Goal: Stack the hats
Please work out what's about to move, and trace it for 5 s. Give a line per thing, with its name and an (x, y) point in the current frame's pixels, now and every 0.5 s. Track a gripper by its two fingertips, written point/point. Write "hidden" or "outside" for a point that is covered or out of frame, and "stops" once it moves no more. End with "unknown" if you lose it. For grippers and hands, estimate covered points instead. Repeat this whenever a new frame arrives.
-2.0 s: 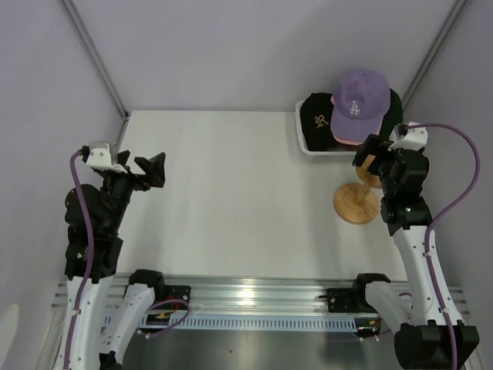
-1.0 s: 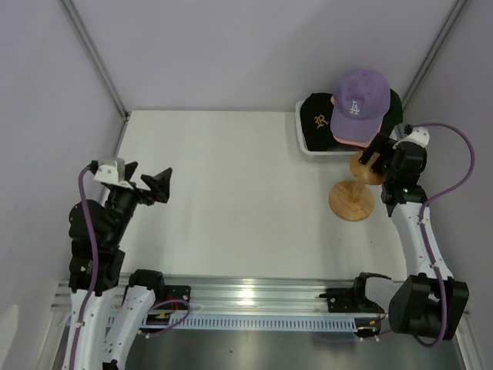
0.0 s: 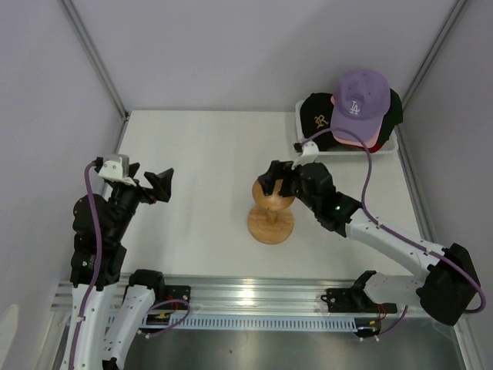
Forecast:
wooden hat stand: (272, 209) (254, 217) (246, 220) stops
purple LA cap: (360, 105) (360, 105) (360, 105) (359, 104) (358, 103) (347, 94) (320, 53) (241, 127) (237, 156) (237, 202) (252, 216)
robot's left gripper: (140, 163)/(171, 168) (134, 164)/(166, 166) (144, 166)/(173, 167) (146, 166)/(175, 168) (141, 165)/(171, 166) (144, 165)/(173, 167) (146, 165)/(175, 168) (143, 166)/(173, 168) (138, 167)/(168, 167) (128, 166)/(160, 164) (126, 166)/(157, 164)
robot's right gripper: (259, 179)/(283, 176) (236, 186)/(261, 180) (351, 108)/(376, 118) (354, 128)/(370, 137) (359, 122)/(373, 129) (358, 115)/(358, 115) (333, 72)/(333, 72) (269, 131)/(269, 131) (272, 171)/(272, 171) (270, 203)/(270, 203) (282, 220)/(282, 220)

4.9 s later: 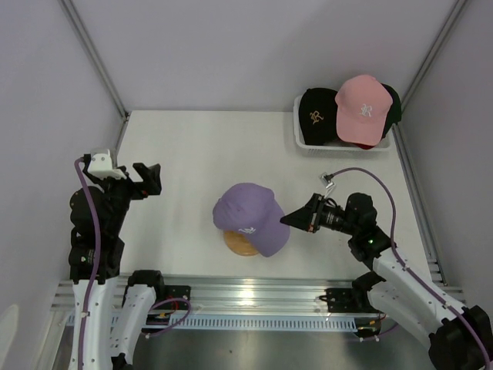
pink R cap: (363, 109) (363, 109) (363, 109) (363, 109) (363, 109) (363, 109) (363, 109) (363, 109) (361, 104) (362, 100) (362, 99)
robot's right gripper: (281, 219)/(281, 219) (288, 220)/(288, 220) (285, 220)/(286, 220) (320, 138)/(336, 143) (355, 137)/(363, 152) (364, 130)/(371, 144) (358, 129)/(366, 144) (354, 134)/(360, 150) (359, 130)/(361, 140) (363, 126)/(363, 126) (359, 116)/(363, 127)

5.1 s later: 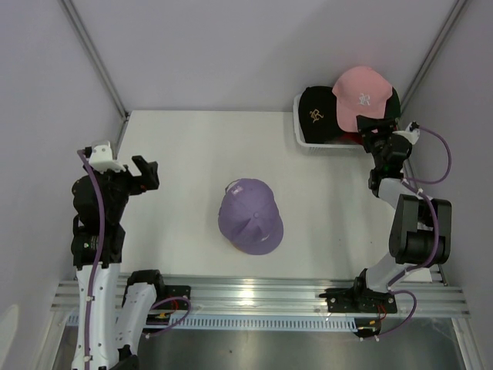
pink R cap: (362, 99) (362, 99) (362, 99) (358, 88) (345, 80) (300, 104) (268, 138) (263, 185) (265, 196) (256, 213) (258, 215)
robot's right gripper: (360, 116)/(364, 129) (360, 124)/(365, 138) (361, 122)/(365, 135) (363, 120)/(363, 121) (358, 94)/(358, 94) (308, 108)/(308, 108) (304, 171)/(304, 171) (299, 200)/(299, 200) (303, 215)/(303, 215) (288, 234)/(288, 234) (289, 238)/(289, 238)

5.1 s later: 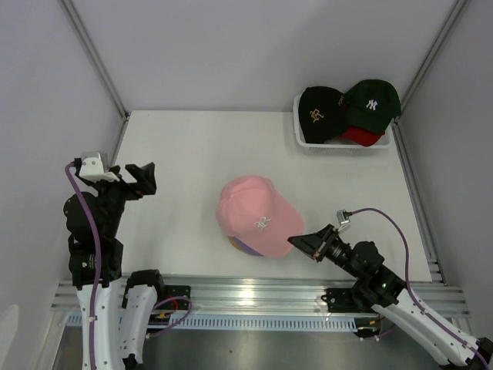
robot's left gripper: (120, 165)/(151, 162) (120, 165)/(151, 162) (120, 165)/(151, 162) (121, 165)/(153, 162) (131, 165)/(161, 163) stops
robot's right gripper: (289, 239)/(289, 239) (292, 239)/(292, 239) (287, 250)/(292, 254) (301, 200)/(318, 208) (354, 126)/(369, 142) (349, 114)/(359, 129) (326, 118)/(337, 131) (321, 124)/(334, 137) (323, 126)/(337, 140) (320, 125)/(332, 138) (324, 123)/(331, 133)

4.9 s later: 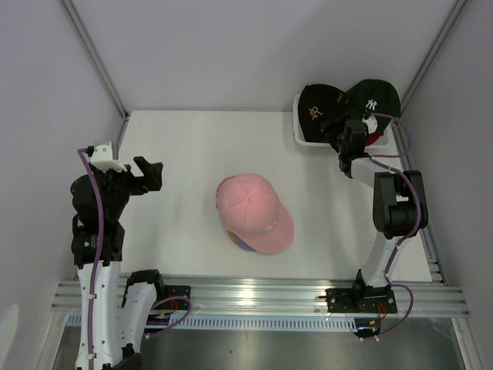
black cap with gold R: (321, 112) (320, 109) (317, 96) (278, 111) (259, 152) (259, 189) (253, 191) (250, 194) (258, 209) stops
robot's left gripper: (131, 165)/(160, 163) (130, 165)/(160, 163) (130, 165)/(159, 163) (127, 165)/(157, 163) (116, 166)/(149, 163) stops
robot's right gripper: (323, 124)/(331, 135) (326, 125)/(326, 125) (324, 111)/(324, 111) (301, 110)/(301, 110) (300, 173)/(300, 173) (294, 206)/(294, 206) (286, 204)/(286, 204) (287, 209)/(287, 209) (290, 225)/(290, 225) stops

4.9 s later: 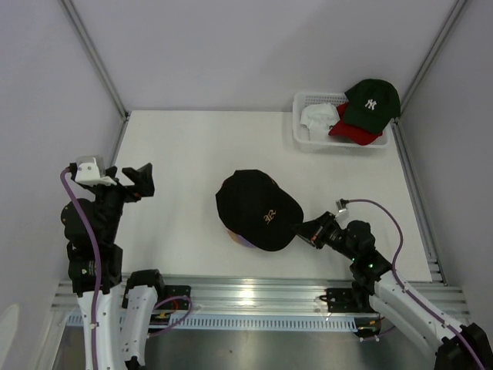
robot's left gripper: (116, 166)/(149, 163) (116, 166)/(148, 163) (122, 165)/(153, 163) (133, 165)/(162, 164) (130, 165)/(160, 163) (129, 165)/(158, 162) (128, 165)/(157, 162) (124, 166)/(153, 161) (121, 167)/(150, 162) stops
robot's right gripper: (291, 228)/(291, 228) (289, 227)/(294, 231) (325, 156)/(342, 165) (370, 131)/(380, 148) (372, 122)/(376, 137) (351, 112)/(352, 128) (360, 112)/(361, 129) (361, 108)/(361, 126) (354, 104)/(350, 123) (355, 101)/(348, 122) (353, 115)/(352, 116)

